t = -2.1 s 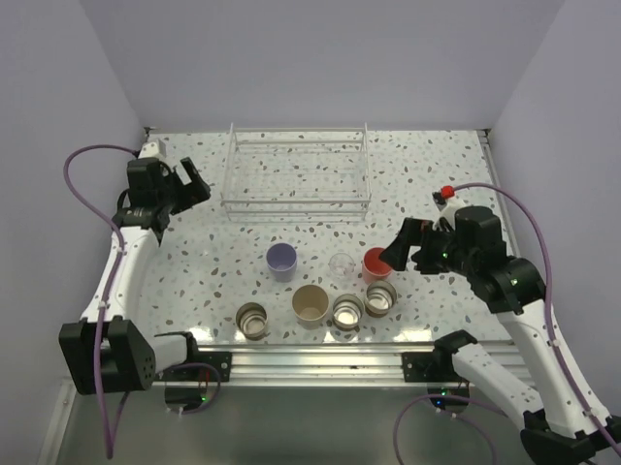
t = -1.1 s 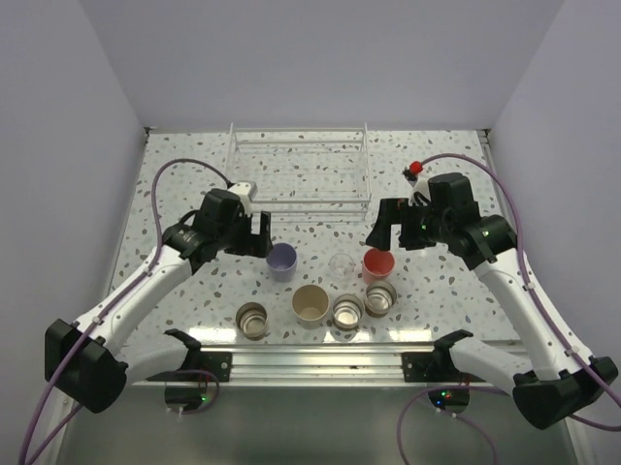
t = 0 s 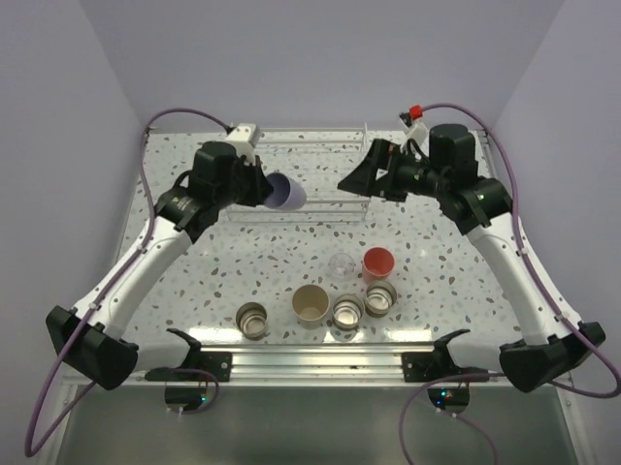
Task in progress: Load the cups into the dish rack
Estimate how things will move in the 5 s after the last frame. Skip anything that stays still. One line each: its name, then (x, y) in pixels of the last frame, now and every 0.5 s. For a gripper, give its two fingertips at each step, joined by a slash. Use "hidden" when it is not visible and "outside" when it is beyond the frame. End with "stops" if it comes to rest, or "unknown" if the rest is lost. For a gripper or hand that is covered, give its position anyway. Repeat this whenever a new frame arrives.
lavender cup: (285, 192) (282, 149) (286, 137) (283, 135) (283, 136) (290, 134) (311, 125) (327, 138) (334, 151) (339, 153) (341, 152)
robot's left gripper: (270, 187)/(271, 188) (269, 143)/(269, 143) (273, 132)/(274, 132) (270, 129)/(270, 129) (271, 133)/(279, 131) (232, 176)/(262, 167) (208, 214)/(244, 209) (216, 212)/(251, 208) (226, 207)/(261, 204) (229, 202)/(264, 202) (267, 251)/(297, 264)
robot's right gripper: (340, 184)/(364, 188) (315, 109)/(323, 130) (306, 103)/(313, 128) (297, 99)/(300, 125) (285, 112)/(289, 132) (290, 110)/(305, 124) (303, 112)/(327, 117) (320, 128)/(344, 127) (326, 140)/(349, 137) (326, 139)/(356, 134) (331, 98)/(371, 97)

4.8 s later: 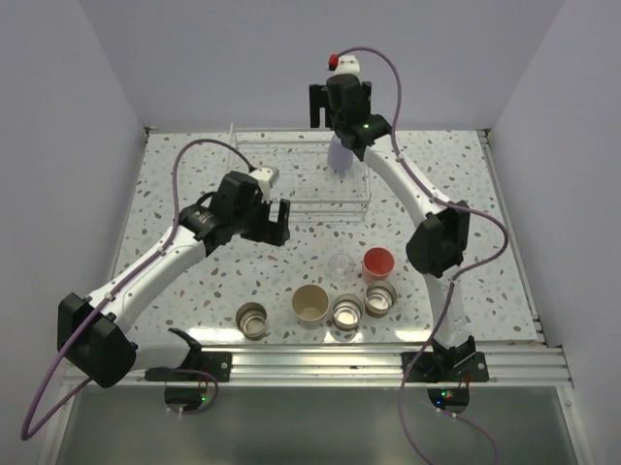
tall beige cup: (310, 305) (310, 305) (307, 301) (294, 215) (250, 106) (260, 90) (264, 88) (265, 94) (264, 100) (281, 103) (310, 121)
robot's left gripper: (256, 227)/(288, 235) (279, 266)/(307, 281) (286, 285)/(300, 292) (294, 218)/(295, 218) (229, 105)/(230, 105) (239, 88)/(239, 88) (242, 89)/(243, 89) (250, 91)/(251, 91) (251, 105)/(269, 104) (220, 134)/(249, 132) (210, 171)/(242, 168)
robot's right gripper: (319, 113)/(354, 110) (373, 131)/(416, 131) (372, 153)/(414, 151) (371, 132)/(414, 131) (350, 49)/(359, 73) (317, 46)/(308, 75) (294, 56)/(284, 86) (287, 62)/(281, 82) (279, 72)/(274, 90) (306, 69)/(305, 87) (315, 88)/(329, 98)

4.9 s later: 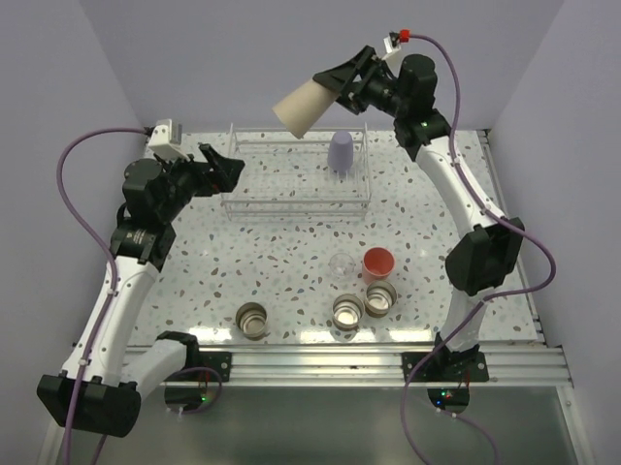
tall beige cup: (306, 105) (320, 166) (335, 178) (344, 182) (348, 183) stops
cream steel cup with brown band: (252, 321) (252, 321) (252, 321) (252, 321) (252, 321) (252, 321) (252, 321) (252, 321) (252, 321) (260, 293) (261, 210)
robot's left gripper: (211, 164)/(242, 161) (210, 175)/(242, 173) (216, 177)/(247, 176) (229, 182)/(260, 183) (230, 182)/(261, 183) (221, 204)/(254, 203) (233, 265)/(265, 268) (258, 301)/(288, 309) (254, 317)/(278, 322) (268, 311)/(269, 311) (267, 210)/(268, 210)
robot's right gripper: (316, 78)/(326, 91) (312, 141)/(333, 143) (327, 153)/(349, 153) (338, 162)/(360, 160) (337, 173)/(368, 169) (346, 159)/(382, 156) (355, 152)/(392, 151) (355, 170)/(391, 168) (358, 175)/(394, 173) (358, 176)/(394, 174) (349, 115)/(387, 114)

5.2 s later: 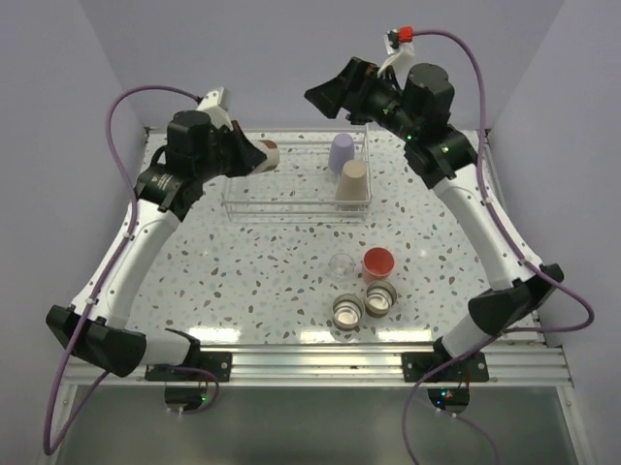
cream steel cup with brown band: (258, 157) (257, 117) (259, 112) (263, 118) (279, 125) (302, 159) (307, 156) stops
robot's left gripper: (265, 155)/(266, 155) (258, 119)/(258, 119) (257, 116)/(257, 116) (255, 123)/(258, 122) (228, 176)/(249, 168) (221, 209)/(247, 202) (219, 208)/(248, 202) (224, 204)/(253, 201) (301, 239)/(330, 250) (313, 247)/(336, 257) (335, 258)/(336, 259)
robot's right gripper: (308, 93)/(335, 96) (279, 94)/(295, 107) (262, 94)/(277, 108) (257, 99)/(268, 108) (273, 107)/(296, 108) (294, 150)/(317, 145) (293, 148)/(320, 140) (283, 136)/(315, 128) (340, 115)/(383, 110) (358, 155)/(400, 149) (358, 158)/(400, 152)

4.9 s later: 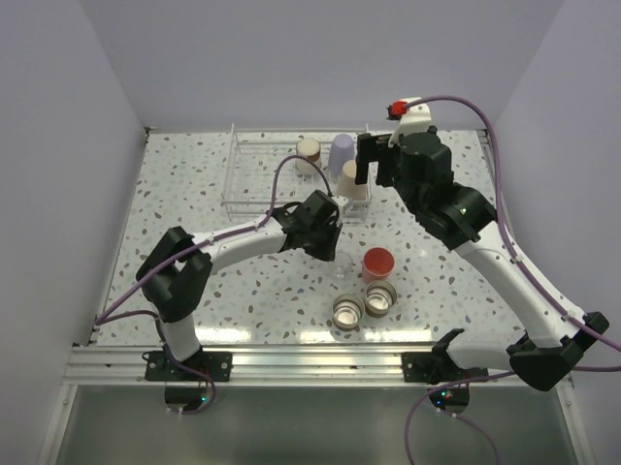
clear glass cup: (341, 266) (345, 267) (301, 221) (272, 160) (266, 144) (264, 132) (265, 126) (267, 132) (266, 136) (261, 128) (266, 157)
robot's left gripper: (331, 257)/(334, 258) (338, 258)/(339, 259) (291, 214)/(291, 214) (256, 156)/(256, 156) (249, 141)/(249, 141) (244, 126)/(244, 126) (248, 124)/(248, 124) (242, 141)/(258, 137) (219, 176)/(248, 166) (212, 210)/(242, 198) (214, 218)/(244, 207)
robot's right gripper: (358, 156)/(401, 150) (360, 161)/(402, 154) (336, 137)/(377, 133) (274, 115)/(288, 135) (269, 106)/(274, 131) (267, 106)/(270, 132) (268, 105)/(269, 120) (268, 115)/(270, 128) (272, 108)/(277, 120) (255, 106)/(269, 109) (258, 147)/(273, 143)

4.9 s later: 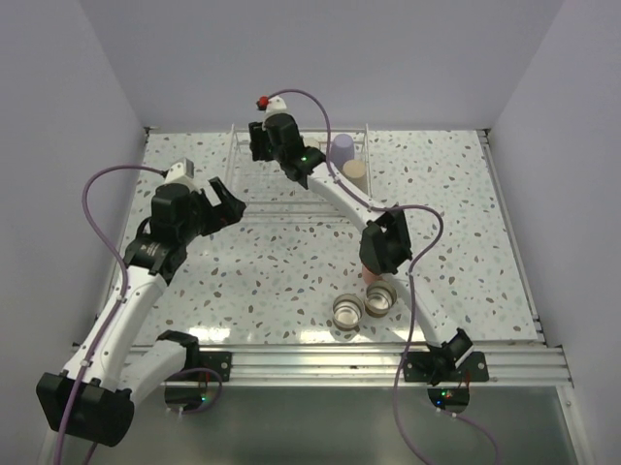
coral red cup: (377, 264) (377, 264) (377, 264) (377, 264) (377, 264) (377, 264) (377, 264) (375, 264) (368, 263) (327, 201) (281, 163)
robot's left gripper: (213, 216)/(243, 204) (214, 216)/(245, 207) (213, 216)/(245, 207) (213, 216)/(245, 207) (233, 212)/(265, 207) (315, 223)/(345, 234) (347, 231)/(374, 246) (354, 247)/(372, 258) (362, 257)/(363, 258) (317, 199)/(317, 199) (257, 154)/(258, 155)
robot's right gripper: (253, 145)/(269, 141) (265, 142)/(280, 137) (263, 149)/(283, 141) (253, 156)/(281, 145) (254, 101)/(290, 90) (351, 149)/(393, 142) (404, 166)/(447, 169) (403, 172)/(445, 174) (401, 174)/(443, 175) (378, 138)/(420, 139) (314, 106)/(342, 116)

